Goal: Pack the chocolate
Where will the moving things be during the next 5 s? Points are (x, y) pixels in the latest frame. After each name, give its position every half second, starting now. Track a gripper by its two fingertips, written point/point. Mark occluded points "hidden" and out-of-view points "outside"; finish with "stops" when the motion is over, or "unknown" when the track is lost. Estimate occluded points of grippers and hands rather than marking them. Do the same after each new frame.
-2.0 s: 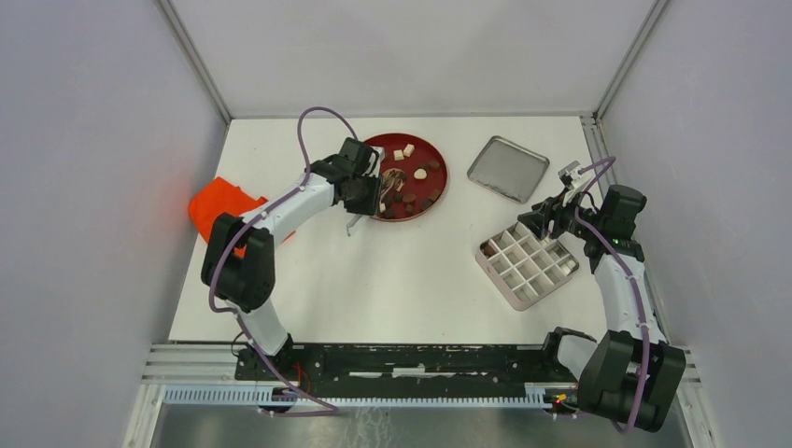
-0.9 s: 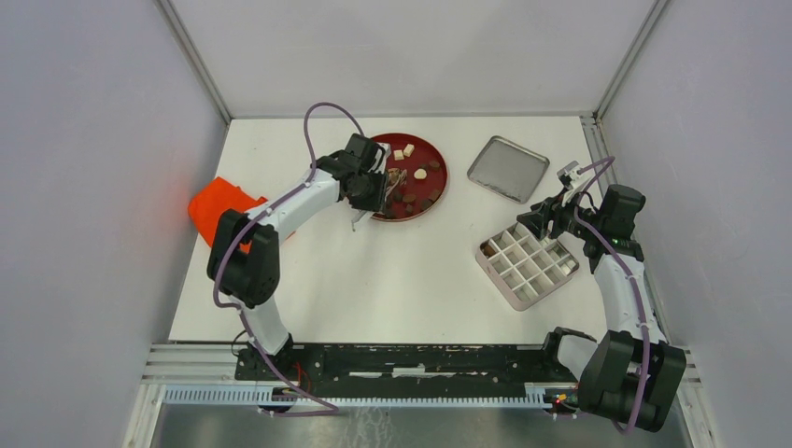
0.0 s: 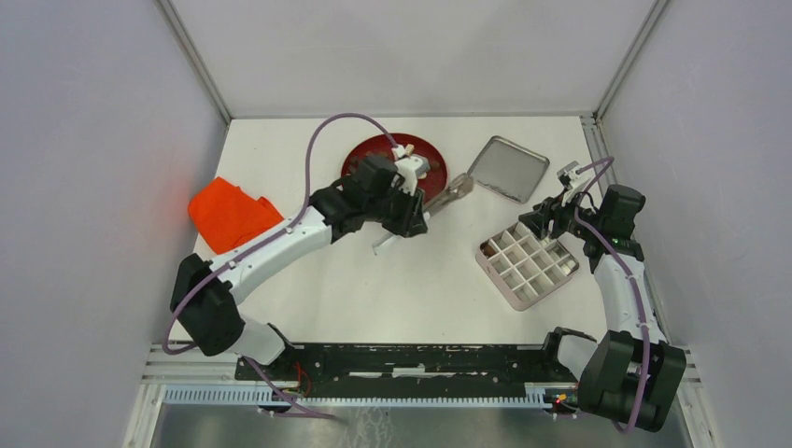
metal tongs: (424, 214) (462, 251) (464, 253) (464, 256) (464, 256) (466, 252) (446, 232) (408, 202) (388, 198) (386, 193) (385, 186)
light brown chocolate: (468, 182) (507, 227) (502, 234) (501, 240) stops
robot's left gripper: (418, 225)/(425, 229) (455, 264)/(462, 270) (457, 262)/(464, 268) (456, 265)/(464, 271) (455, 264)/(464, 270) (460, 262)/(468, 267) (445, 250)/(453, 255) (398, 204)/(407, 206) (382, 207)/(390, 208) (382, 203)/(390, 203) (384, 192)/(393, 192)
robot's right gripper: (520, 216)/(533, 207) (548, 207)/(567, 201) (545, 207)/(563, 201) (543, 207)/(561, 201) (542, 207)/(559, 201) (541, 207)/(559, 201) (540, 208)/(557, 201) (537, 208)/(554, 201) (532, 209)/(549, 201) (519, 214)/(535, 205) (518, 215)/(533, 206)

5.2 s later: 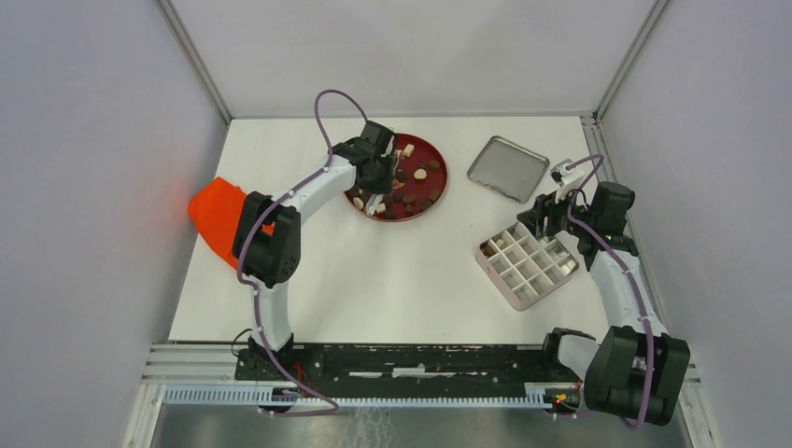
robot's left gripper: (380, 192)/(388, 193) (376, 196)/(384, 197) (375, 205)/(383, 205) (375, 208)/(383, 209) (376, 204)/(384, 205) (379, 203)/(388, 205) (378, 203)/(388, 206) (381, 204)/(390, 207) (383, 204)/(393, 207) (383, 201)/(393, 204) (380, 199)/(389, 202)

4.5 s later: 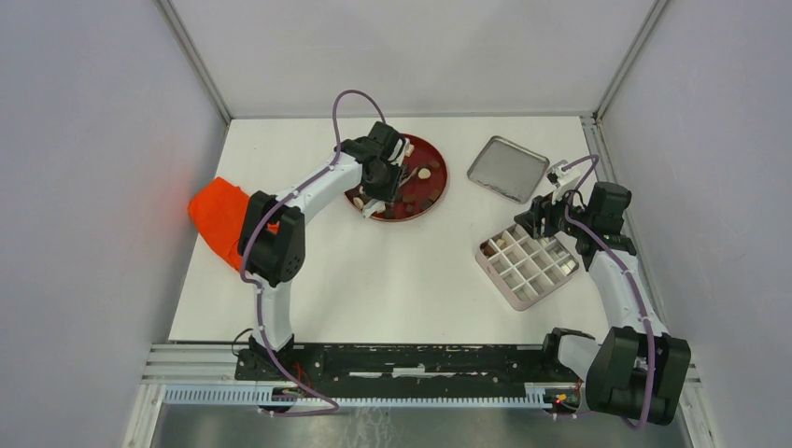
metal tongs: (391, 193) (393, 195) (427, 217) (478, 249) (484, 252) (484, 250) (483, 250) (483, 250) (465, 241) (415, 215) (388, 206)
dark chocolate: (415, 170) (421, 167) (461, 188) (518, 221) (517, 228) stops
robot's left gripper: (383, 201)/(393, 204) (380, 199)/(389, 202) (426, 229)/(434, 233) (474, 261)/(482, 267) (479, 260)/(487, 266) (478, 258)/(487, 264) (476, 258)/(484, 264) (475, 258)/(485, 264) (475, 257)/(484, 263) (428, 244)/(436, 248) (370, 217)/(380, 218)
robot's right gripper: (515, 217)/(530, 208) (515, 217)/(530, 208) (529, 211)/(546, 203) (547, 208)/(570, 202) (547, 207)/(570, 202) (547, 207)/(569, 202) stops

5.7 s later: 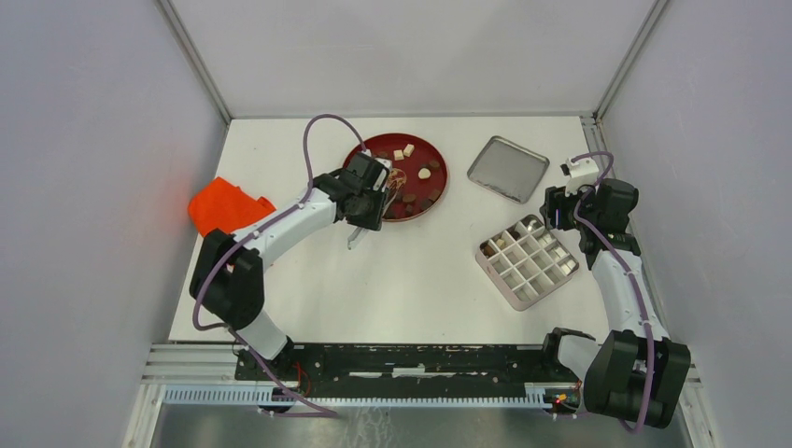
metal tongs: (375, 213) (374, 214) (373, 216) (372, 217) (372, 218) (372, 217) (372, 216) (372, 216) (373, 211) (375, 206) (403, 207)
dark chocolate: (389, 199) (389, 199) (389, 199) (389, 199) (389, 199) (389, 198) (392, 196) (392, 196) (394, 190) (397, 182) (435, 180)
robot's left gripper: (369, 224)/(379, 227) (368, 224)/(377, 227) (368, 225)/(377, 228) (368, 223)/(379, 226) (367, 222)/(378, 225) (369, 223)/(380, 226) (368, 222)/(378, 225) (367, 224)/(378, 227) (368, 223)/(378, 226) (369, 214)/(379, 216) (387, 210)/(397, 213)

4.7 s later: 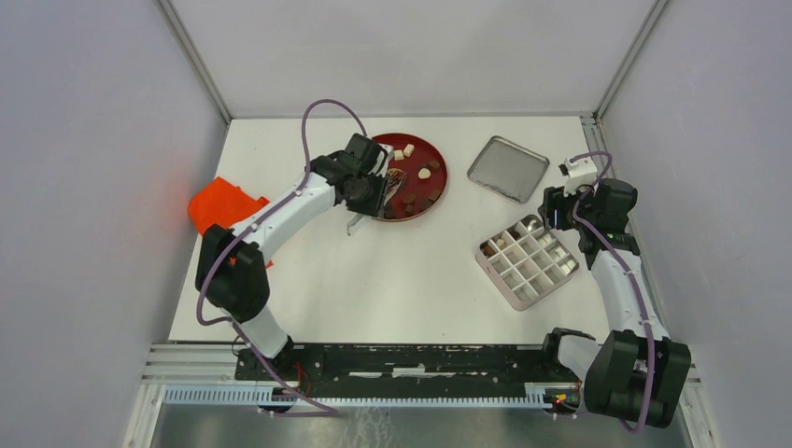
metal tongs: (376, 204) (425, 209) (473, 231) (468, 231) (454, 222) (437, 207) (442, 204) (442, 203) (444, 202) stops
dark chocolate: (400, 178) (466, 182) hidden (474, 184) stops
robot's left gripper: (372, 213)/(382, 215) (419, 220)/(428, 224) (471, 249)/(478, 253) (462, 244)/(469, 249) (446, 232)/(454, 236) (432, 216)/(440, 219) (434, 213)/(442, 217) (434, 212)/(443, 216) (435, 210)/(445, 214) stops
robot's right gripper: (540, 208)/(561, 202) (543, 208)/(566, 203) (559, 202)/(585, 200) (553, 203)/(578, 200) stops

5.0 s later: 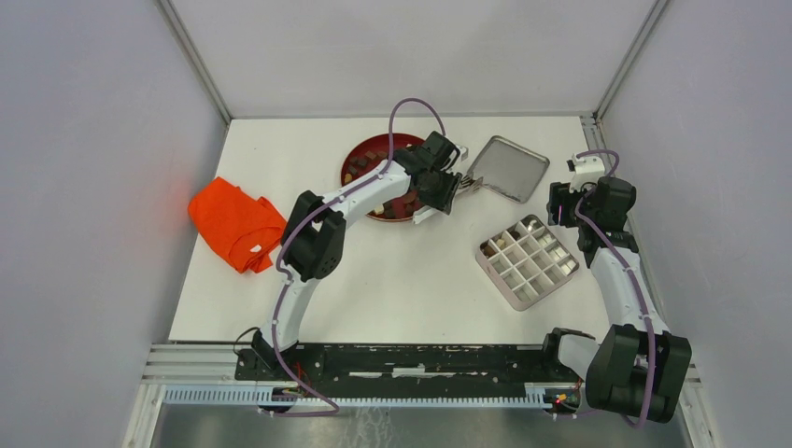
metal tongs: (448, 199) (447, 199) (442, 199) (430, 206) (471, 226) (491, 235) (494, 234) (496, 236) (496, 236) (492, 228) (453, 230)
dark chocolate: (478, 183) (478, 183) (476, 180) (466, 183) (516, 204) (534, 215) (533, 217) stops
robot's left gripper: (440, 208)/(449, 212) (440, 208)/(449, 212) (434, 208)/(443, 212) (419, 217)/(428, 221) (461, 234)/(469, 238) (484, 247)/(493, 251) (485, 244)/(494, 249) (486, 246)/(495, 251) (485, 245)/(496, 251) (482, 237)/(491, 243) (404, 225)/(413, 228)
robot's right gripper: (548, 205)/(573, 201) (548, 205)/(573, 201) (548, 205)/(572, 201) (547, 205)/(571, 201) (550, 205)/(575, 202) (564, 198)/(592, 197) stops

